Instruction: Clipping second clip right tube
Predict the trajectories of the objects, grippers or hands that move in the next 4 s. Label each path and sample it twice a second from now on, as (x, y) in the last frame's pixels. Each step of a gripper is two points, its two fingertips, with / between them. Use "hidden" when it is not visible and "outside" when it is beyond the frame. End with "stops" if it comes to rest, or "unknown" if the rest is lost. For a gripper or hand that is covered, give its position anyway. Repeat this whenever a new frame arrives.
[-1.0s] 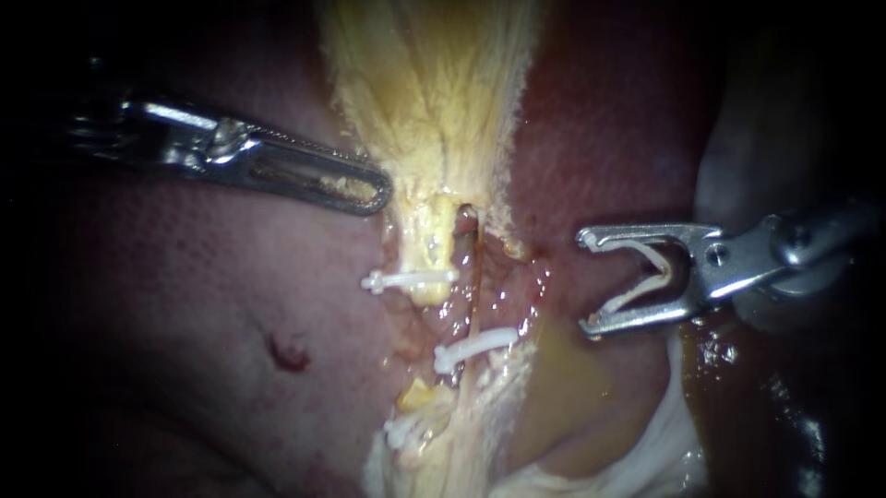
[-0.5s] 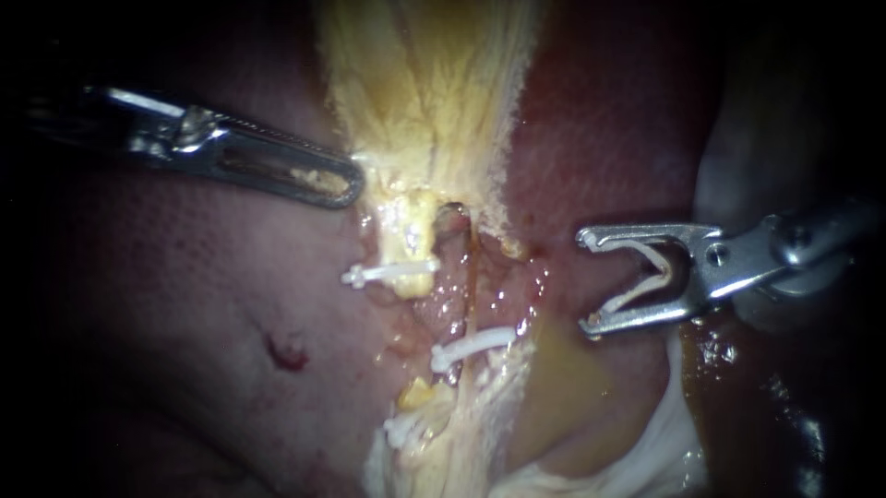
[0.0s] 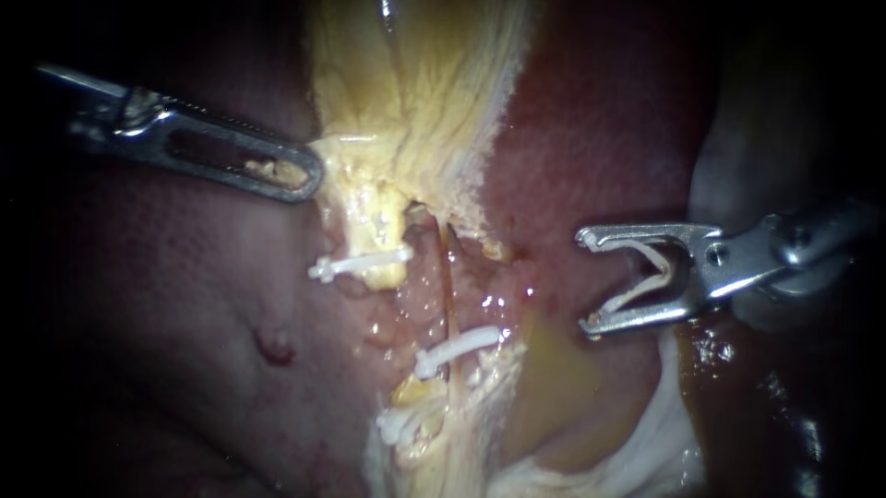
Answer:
white surgical clip: (631, 278) (620, 284) (582, 303) (539, 315) (501, 318) (469, 322) (465, 336) (461, 365) (464, 368)
right gripper: (579, 237)/(584, 331) (566, 242)/(573, 336) (530, 266)/(535, 355) (492, 282)/(493, 365) (458, 288)/(454, 363) (425, 297)/(419, 368) (418, 311)/(422, 382) (407, 338)/(419, 416) (412, 360)/(418, 404)

